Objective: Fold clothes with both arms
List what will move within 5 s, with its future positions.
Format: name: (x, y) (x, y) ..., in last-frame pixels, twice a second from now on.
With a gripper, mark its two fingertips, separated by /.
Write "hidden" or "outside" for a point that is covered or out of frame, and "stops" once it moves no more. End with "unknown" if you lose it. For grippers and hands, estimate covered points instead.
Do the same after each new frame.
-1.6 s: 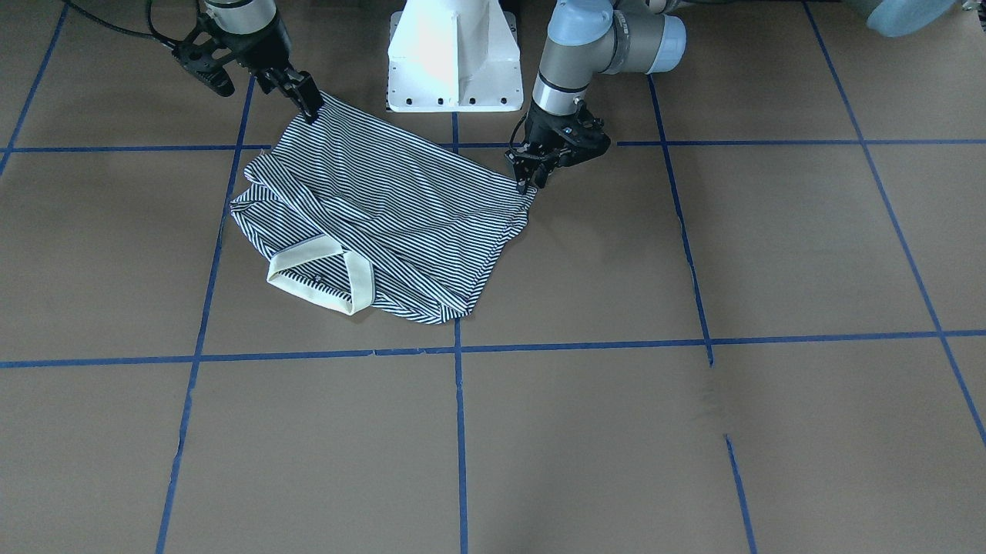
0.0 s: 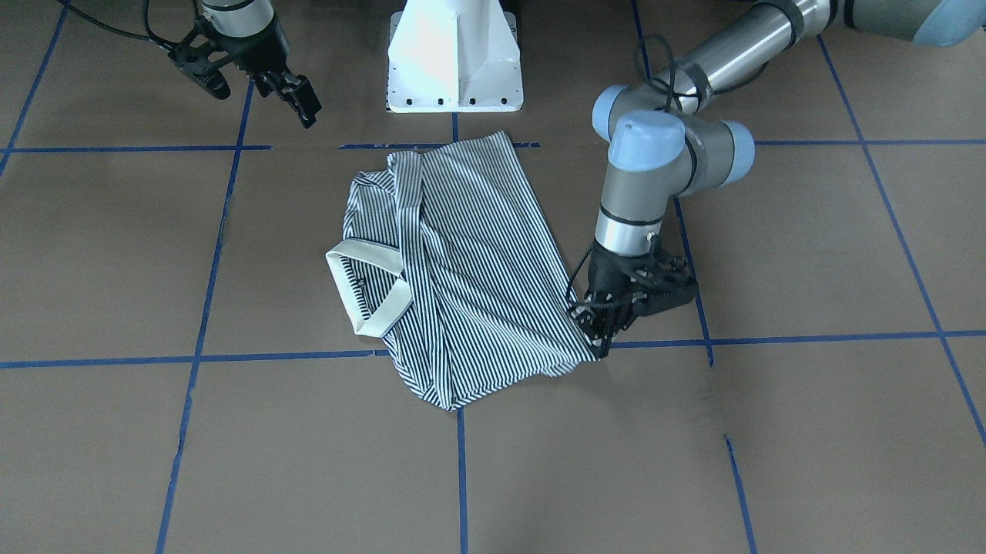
striped shirt with white collar: (462, 277) (478, 295) (493, 314) (508, 332) stops
robot's left gripper: (598, 355)/(597, 355) (619, 471)/(617, 472) (652, 447)/(639, 451) (675, 369)/(662, 371) (681, 358)/(668, 359) (678, 355)/(666, 358) stops
robot's right gripper: (310, 124)/(270, 96) (304, 132)/(265, 103) (353, 174)/(312, 147) (434, 198)/(382, 182) (501, 205)/(449, 198) (515, 211)/(466, 207) (510, 210)/(472, 208) (510, 206)/(482, 206) (509, 203)/(484, 204) (496, 206)/(496, 206) (471, 203)/(470, 203)

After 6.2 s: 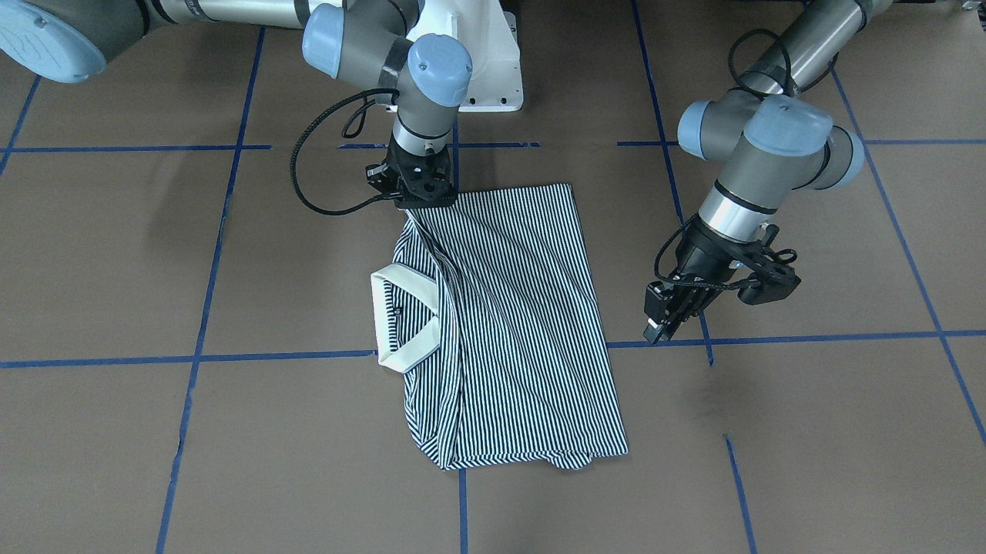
robot's left gripper: (661, 343)/(648, 346) (659, 341)/(645, 344) (657, 341)/(644, 343) (656, 340)/(642, 343) (653, 338)/(640, 341) (652, 338)/(638, 340) (653, 333)/(640, 336) (657, 322)/(644, 324) stops
robot's right gripper: (394, 202)/(394, 202) (399, 200)/(373, 201) (410, 215)/(388, 216) (449, 249)/(427, 250) (461, 277)/(440, 278) (461, 279)/(442, 279) (460, 278)/(444, 278) (455, 276)/(455, 276) (457, 277)/(451, 277) stops

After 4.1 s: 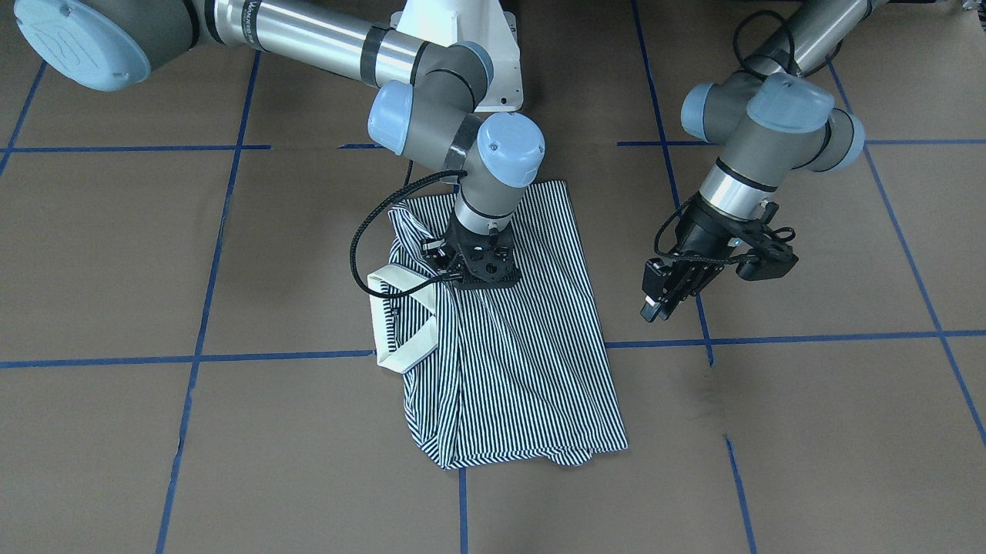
robot's right gripper: (460, 277)/(448, 277) (459, 277)/(444, 278) (454, 277)/(447, 277) (443, 287)/(443, 287) (402, 289)/(402, 289) (391, 282)/(379, 283) (410, 269)/(383, 270) (415, 216)/(393, 208) (420, 227)/(401, 216) (425, 229)/(398, 212) (435, 230)/(404, 210)

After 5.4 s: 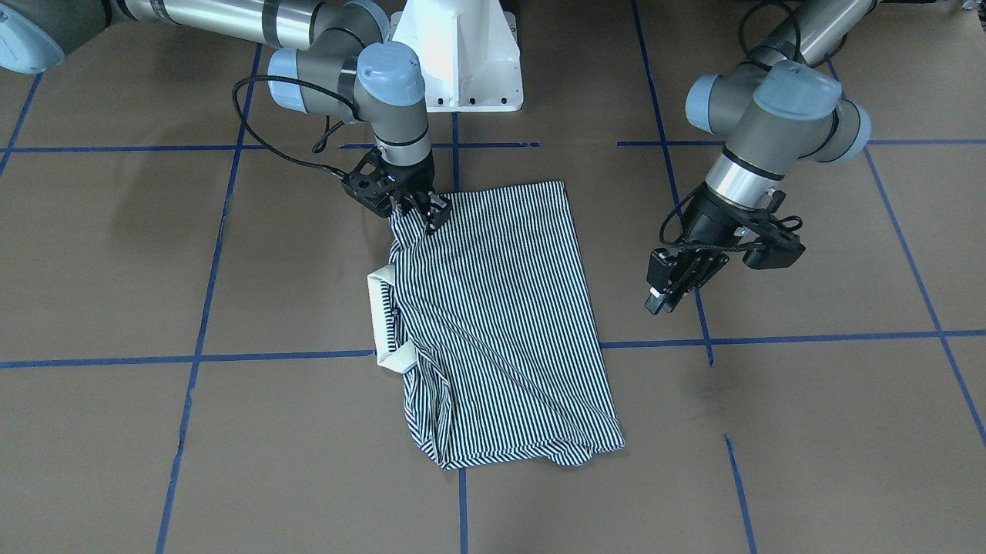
striped shirt with white collar: (496, 326) (491, 321) (487, 315) (483, 312) (481, 309) (481, 309) (481, 309) (481, 309) (477, 303) (471, 293) (465, 283)
robot's left gripper: (664, 315)/(650, 316) (665, 310)/(651, 312) (658, 302)/(644, 304) (590, 240)/(577, 242) (558, 187)/(544, 192) (548, 174)/(534, 179) (542, 171)/(529, 176) (541, 174)/(532, 178) (534, 164)/(534, 164) (528, 119)/(527, 119) (547, 189)/(546, 190)
robot's right gripper: (434, 232)/(409, 215) (418, 221)/(416, 220) (408, 207)/(406, 206) (406, 200)/(404, 199) (404, 198)/(403, 197) (405, 197)/(403, 196) (405, 197)/(403, 196) (404, 197)/(403, 196) (404, 192)/(403, 191) (386, 151)/(384, 150) (395, 210)/(393, 208)

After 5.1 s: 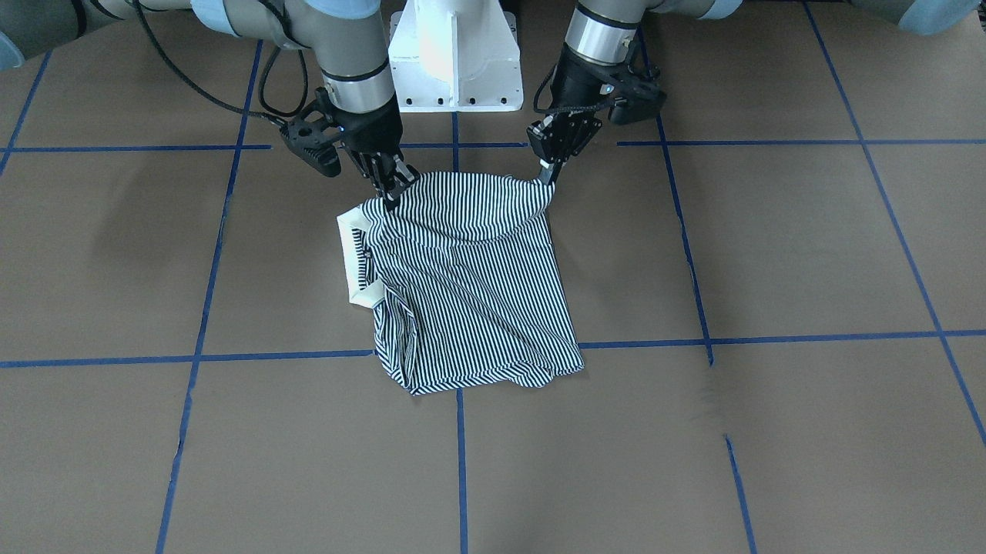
striped shirt with white collar: (464, 282) (466, 295) (467, 308) (468, 315) stops
robot's left gripper: (551, 201)/(550, 202) (568, 286)/(566, 287) (625, 381)/(604, 389) (579, 325)/(565, 329) (499, 265)/(499, 265) (497, 294)/(497, 294) (530, 404)/(530, 404) (569, 448)/(569, 448) (540, 363)/(540, 363) (526, 348)/(526, 348) (592, 404)/(592, 404)
robot's right gripper: (398, 222)/(397, 221) (418, 303)/(416, 302) (415, 394)/(383, 376) (402, 385)/(347, 359) (388, 377)/(333, 352) (378, 368)/(324, 345) (362, 361)/(310, 337) (366, 353)/(315, 331) (391, 341)/(339, 322) stops

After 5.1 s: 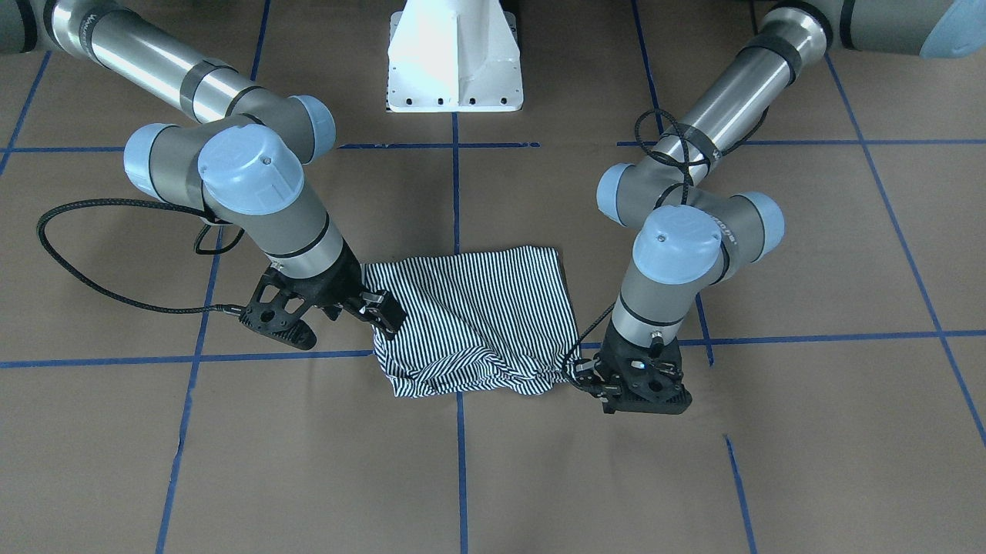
robot's left gripper: (603, 413)/(603, 413) (639, 413)/(639, 412) (673, 365)/(673, 365) (676, 354)/(676, 354) (679, 345)/(679, 345) (682, 337)/(682, 337) (738, 342)/(738, 341) (930, 330)/(929, 330) outside outside/(965, 206) outside
robot's right gripper: (392, 335)/(340, 317) (419, 319)/(371, 302) (454, 318)/(446, 315) (456, 332)/(456, 332) (405, 405)/(405, 405) (328, 467)/(328, 467) (208, 445)/(208, 445) outside outside outside outside

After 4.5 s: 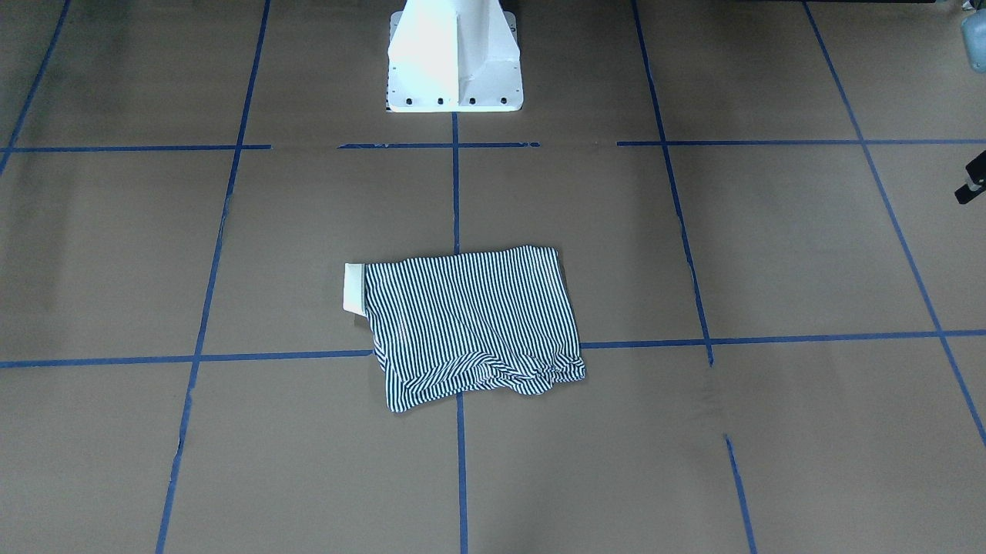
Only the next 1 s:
robot's left gripper: outside/(965, 204) outside outside

